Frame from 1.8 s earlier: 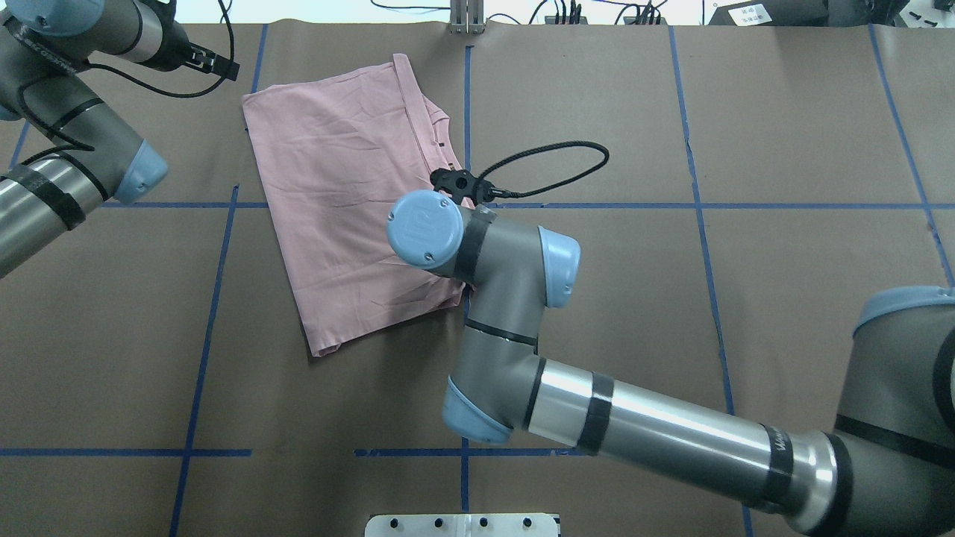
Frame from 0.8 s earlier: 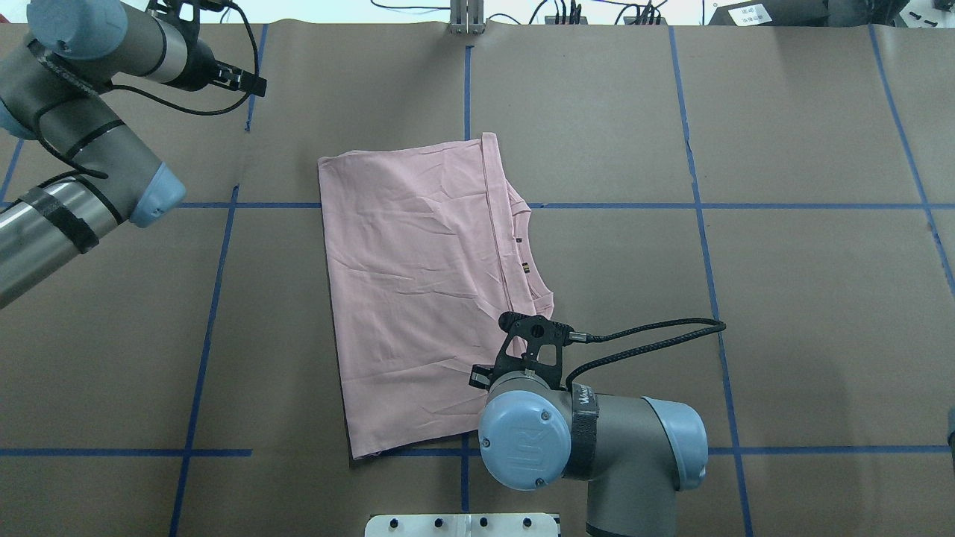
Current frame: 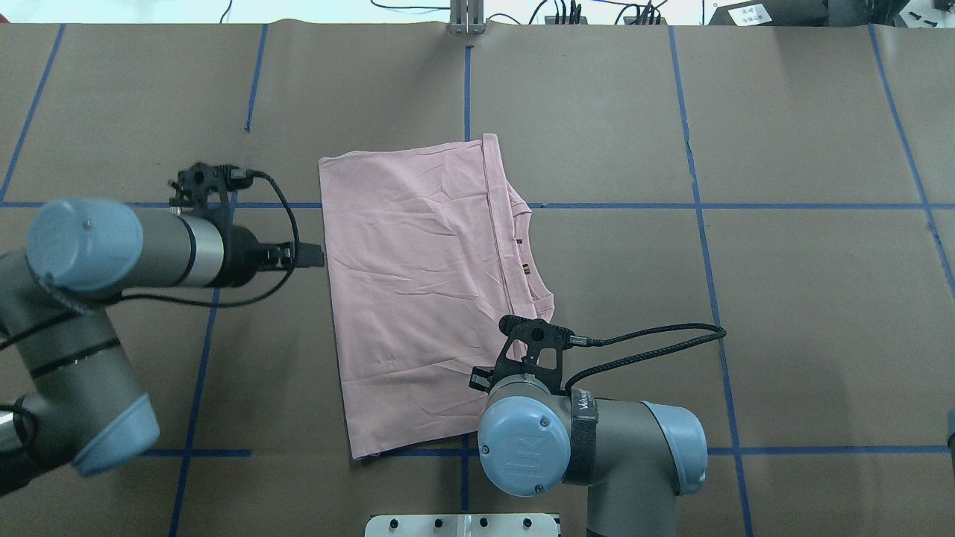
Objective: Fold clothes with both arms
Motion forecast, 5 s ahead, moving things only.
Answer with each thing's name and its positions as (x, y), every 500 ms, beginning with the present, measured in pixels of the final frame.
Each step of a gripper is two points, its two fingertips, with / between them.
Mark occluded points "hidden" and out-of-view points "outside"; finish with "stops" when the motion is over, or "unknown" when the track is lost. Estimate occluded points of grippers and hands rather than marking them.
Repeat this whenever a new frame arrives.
pink shirt: (431, 294) (431, 294) (431, 294) (431, 294) (431, 294) (432, 294) (432, 294) (435, 298) (448, 322) (462, 345) (465, 336)
robot's left gripper: (273, 273)/(325, 267) (324, 387)/(354, 370) (333, 429)/(363, 409) (344, 446)/(375, 428) (358, 457)/(386, 440) (355, 457)/(383, 441) (361, 454)/(376, 445) (372, 449)/(373, 449) (369, 466)/(370, 466) (370, 471)/(371, 471) (366, 377)/(367, 377)
robot's right gripper: (516, 375)/(519, 376) (515, 375)/(518, 376) (516, 375)/(519, 375) (517, 374)/(520, 375) (517, 374)/(520, 375) (517, 374)/(520, 375) (517, 375)/(520, 376) (522, 373)/(525, 374) (564, 386)/(568, 387) (577, 401)/(581, 402) (559, 348)/(563, 348)

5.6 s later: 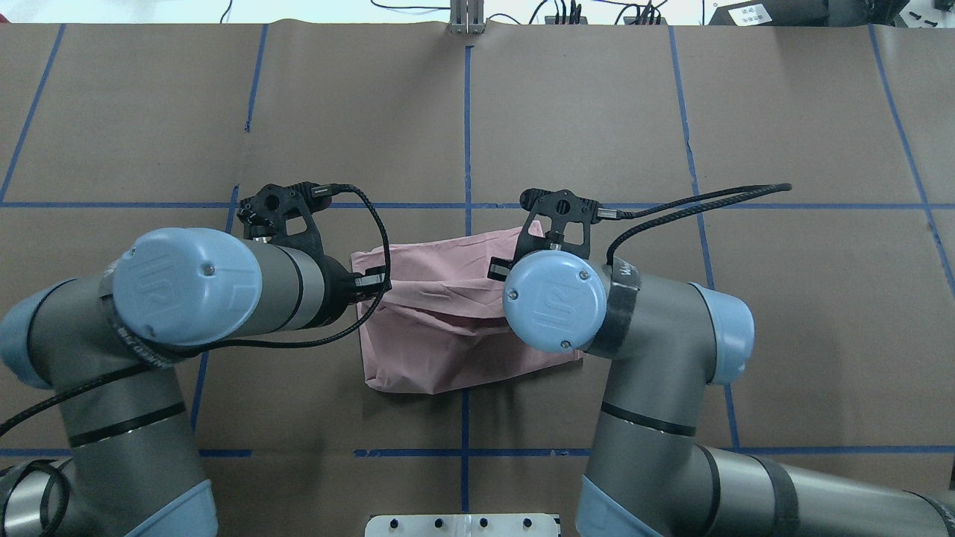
robot's left gripper: (366, 293)/(366, 293) (348, 225)/(358, 224) (291, 170)/(341, 175) (232, 151)/(285, 168) (3, 76)/(58, 116) outside outside outside outside stops
robot's right gripper: (537, 276)/(540, 276) (504, 224)/(521, 227) (502, 159)/(551, 161) (561, 135)/(615, 132) (777, 90)/(831, 73) outside outside outside outside outside outside

